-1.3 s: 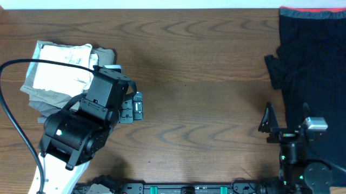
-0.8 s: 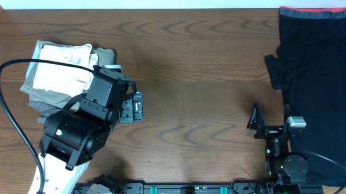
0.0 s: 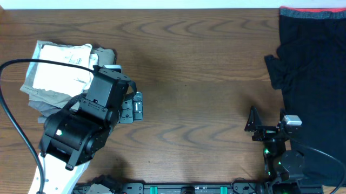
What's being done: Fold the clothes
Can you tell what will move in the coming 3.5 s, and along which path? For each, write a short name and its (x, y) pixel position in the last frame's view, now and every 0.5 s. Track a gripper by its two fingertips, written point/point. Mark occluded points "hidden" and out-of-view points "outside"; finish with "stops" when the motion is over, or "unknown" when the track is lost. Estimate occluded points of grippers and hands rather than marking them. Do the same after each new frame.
robot's left gripper: (102, 99)/(137, 98) (100, 95)/(134, 94) (82, 94)/(113, 86) (90, 111)/(121, 112) (93, 110)/(123, 111) stops

